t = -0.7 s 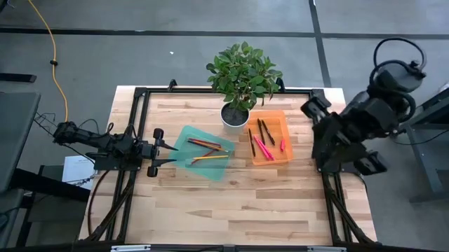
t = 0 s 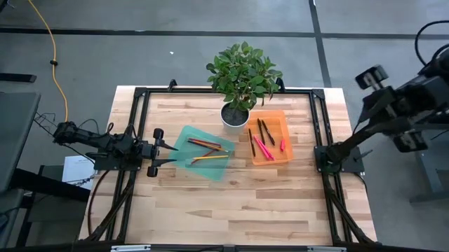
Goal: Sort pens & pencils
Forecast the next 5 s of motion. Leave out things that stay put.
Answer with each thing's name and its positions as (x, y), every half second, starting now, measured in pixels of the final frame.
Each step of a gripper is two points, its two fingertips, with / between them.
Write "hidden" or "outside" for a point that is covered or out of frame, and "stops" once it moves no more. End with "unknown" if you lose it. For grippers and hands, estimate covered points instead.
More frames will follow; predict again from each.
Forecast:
robot's right gripper: (362, 135)/(357, 126) (419, 107)/(413, 98) (375, 126)/(371, 119) (324, 161)/(320, 155) (307, 173)/(304, 169) (302, 179)/(299, 174) (287, 183)/(285, 179) (286, 184)/(284, 180) (283, 178)/(281, 174) stops

